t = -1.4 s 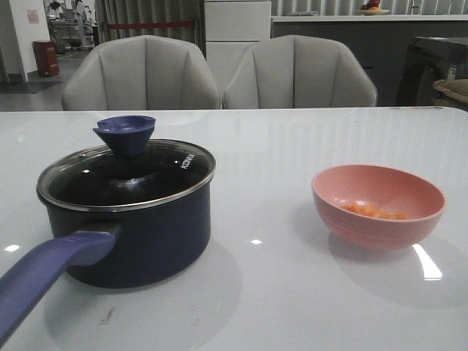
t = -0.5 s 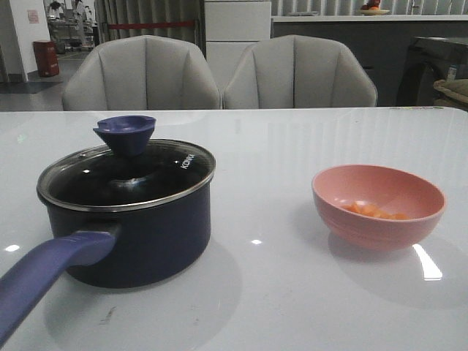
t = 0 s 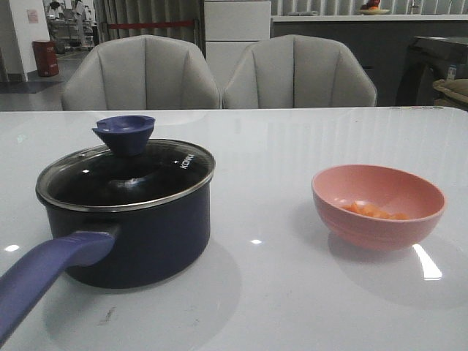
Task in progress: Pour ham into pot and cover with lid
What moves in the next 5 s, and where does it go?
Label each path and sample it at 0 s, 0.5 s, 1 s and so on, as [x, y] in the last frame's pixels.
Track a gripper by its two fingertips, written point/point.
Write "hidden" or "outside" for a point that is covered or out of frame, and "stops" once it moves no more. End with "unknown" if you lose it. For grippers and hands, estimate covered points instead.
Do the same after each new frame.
left black gripper: outside outside outside outside outside outside [23, 61]/[102, 54] [68, 107]/[145, 107] [90, 138]/[165, 139] [95, 148]/[168, 147] [102, 141]/[170, 141]

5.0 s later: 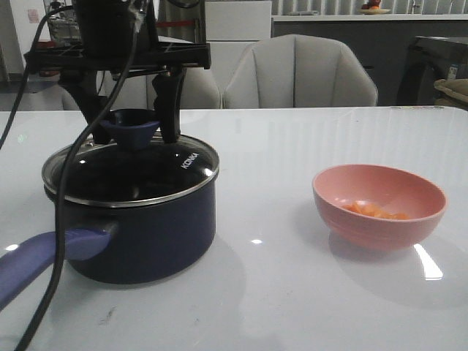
glass lid with blue knob: [130, 165] [85, 146] [39, 127] [0, 124] hidden [1, 230] stops

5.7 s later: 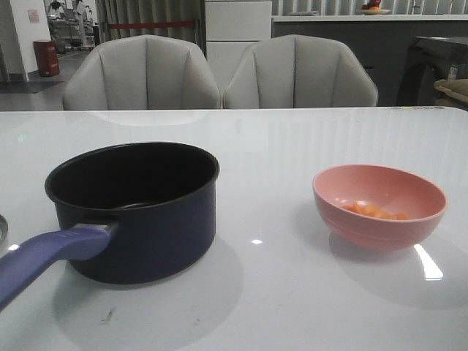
pink bowl: [379, 206] [379, 206] [379, 206] [378, 204] [360, 167] [271, 48] [164, 39] [117, 28] [135, 53] [172, 53] [282, 107]
orange ham slices: [374, 214] [374, 214] [374, 214] [374, 212] [358, 180] [271, 76] [173, 81] [131, 78] hidden hidden hidden
right black gripper: outside outside outside [415, 198]/[458, 202] [398, 167]/[419, 168] [303, 41]/[323, 45] [185, 21]/[204, 30] [142, 50]/[158, 63] [155, 69]/[172, 81] [175, 43]/[191, 51] [299, 98]/[318, 102]

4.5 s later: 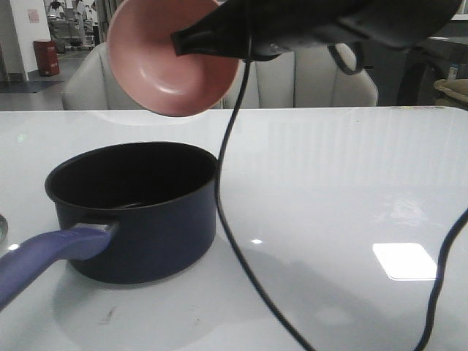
pink bowl: [173, 53] [287, 109] [380, 164] [390, 207] stops
right black gripper: [175, 42]/[192, 50] [305, 100]/[323, 104] [412, 156]/[434, 156] [422, 184]/[451, 182] [424, 149]/[457, 147] outside outside outside outside outside outside

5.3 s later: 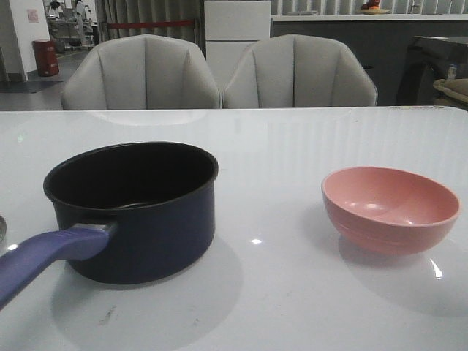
glass lid with blue knob: [1, 230] [1, 230] [1, 230] [1, 230] [1, 225] [2, 188] [19, 123] [85, 144] [109, 150] [125, 157] [128, 163]
left black gripper: outside outside outside outside outside outside [9, 99]/[21, 100] [54, 118]/[112, 120] [80, 126]/[137, 128] [97, 133]/[155, 134] [99, 139]/[161, 140]

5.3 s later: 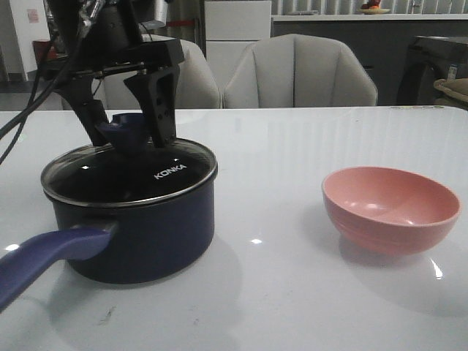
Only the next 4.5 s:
left black gripper: [101, 143]/[165, 144] [61, 69]/[121, 72] outside outside outside outside outside outside outside outside

